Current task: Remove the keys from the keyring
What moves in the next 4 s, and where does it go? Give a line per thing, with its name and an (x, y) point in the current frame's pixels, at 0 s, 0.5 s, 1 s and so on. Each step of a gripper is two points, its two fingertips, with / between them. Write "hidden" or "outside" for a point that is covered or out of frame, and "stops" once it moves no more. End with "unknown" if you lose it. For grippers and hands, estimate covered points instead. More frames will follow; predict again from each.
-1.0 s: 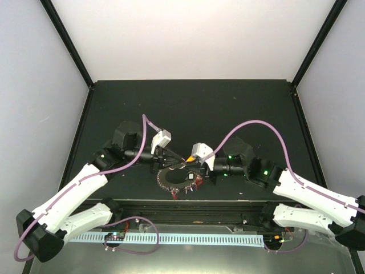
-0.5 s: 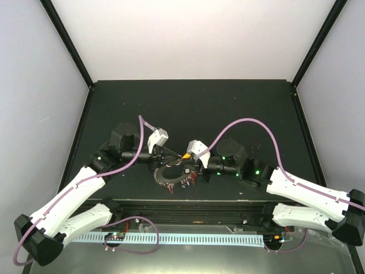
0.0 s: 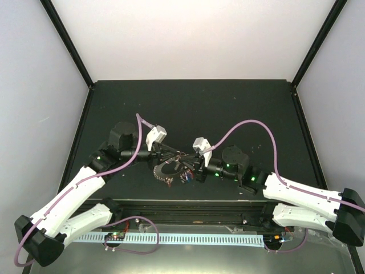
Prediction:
large keyring disc with tagged keys: (172, 168) (169, 160) (163, 150) (163, 147) (172, 152) (162, 152) (158, 153) stops
key with yellow tag: (179, 162) (182, 154) (196, 149) (223, 150) (224, 157) (220, 154) stops
left gripper: (179, 152)/(177, 155) (175, 144)/(172, 147) (164, 134)/(162, 138) (164, 130)/(162, 133) (171, 133)/(169, 136) (156, 134)/(154, 138) (144, 135)/(143, 141) (131, 124)/(136, 136) (117, 122)/(123, 136)
right gripper: (181, 158)/(180, 160) (187, 151)/(186, 153) (200, 143)/(200, 146) (224, 148)/(223, 151) (226, 155)/(226, 158) (220, 151)/(221, 155) (220, 147)/(221, 152) (231, 128)/(230, 141) (269, 127)/(262, 143)

